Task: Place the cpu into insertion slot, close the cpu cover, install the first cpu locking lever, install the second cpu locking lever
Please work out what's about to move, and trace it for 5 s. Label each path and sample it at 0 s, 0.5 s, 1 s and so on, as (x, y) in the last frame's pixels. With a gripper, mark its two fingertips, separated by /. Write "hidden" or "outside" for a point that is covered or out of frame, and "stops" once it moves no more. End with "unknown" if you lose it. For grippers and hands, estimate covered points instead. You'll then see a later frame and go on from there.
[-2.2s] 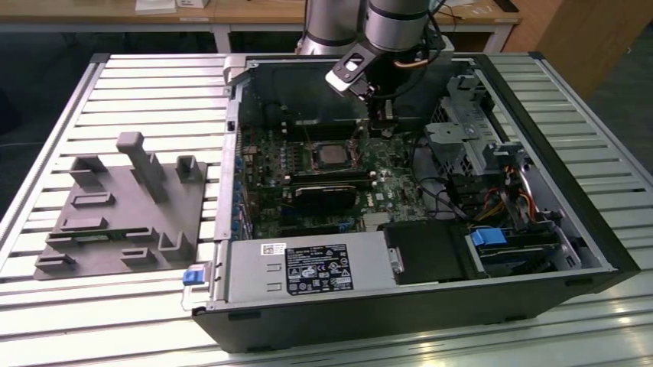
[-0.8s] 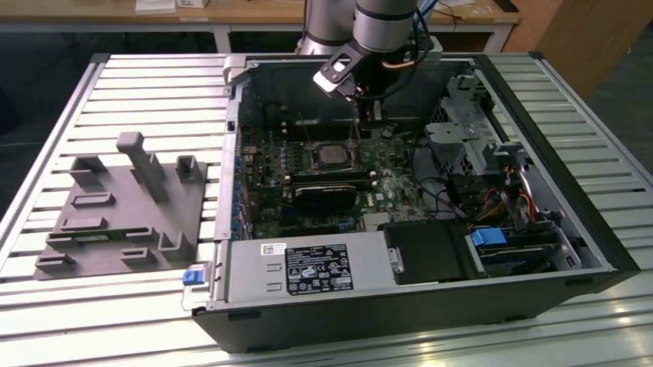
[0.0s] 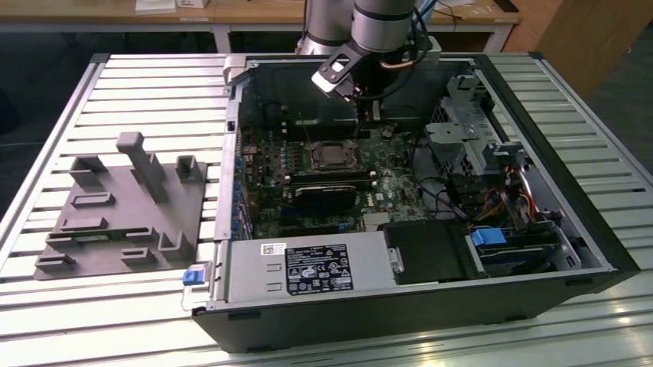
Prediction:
metal cpu locking lever: (356, 144) (354, 145) (352, 146) (350, 148) (348, 149) (345, 151) (343, 153) (342, 154) stops
gripper: (362, 142)/(362, 142) (360, 143)/(360, 143) (357, 145)/(357, 145) (353, 147)/(353, 147) (349, 148)/(349, 148) (345, 151)/(345, 150) (341, 152)/(341, 152) (339, 153)/(339, 153) (338, 153)/(338, 153) (336, 153)/(336, 153) (331, 154)/(331, 154)

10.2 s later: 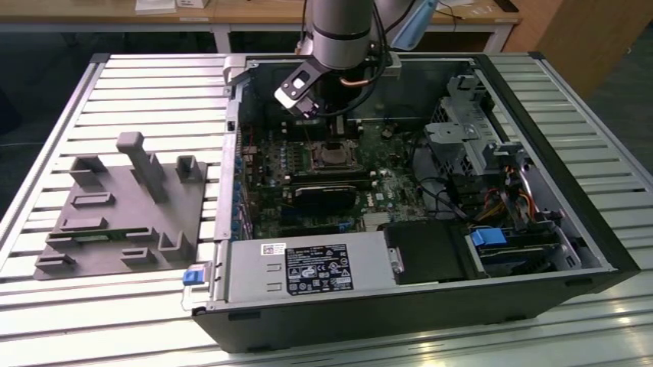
gripper: (333, 153)/(333, 153) (333, 153)/(333, 153) (333, 153)/(333, 152) (333, 152)/(333, 151) (334, 150)/(334, 150) (334, 148)/(334, 147) (334, 146)/(334, 145) (334, 143)/(334, 143) (335, 140)/(335, 140) (335, 137)/(335, 137) (335, 134)/(335, 133)

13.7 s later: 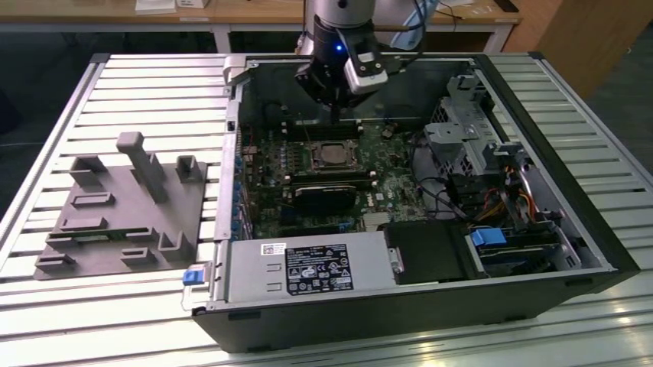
gripper: (335, 128)/(335, 128) (335, 128)/(334, 128) (334, 128)/(334, 128) (332, 128)/(332, 128) (328, 128)/(328, 128) (324, 128)/(324, 128) (320, 128)/(319, 128) (317, 130)/(317, 130) (312, 132)/(311, 132) (307, 133)/(306, 133) (302, 133)/(302, 133)

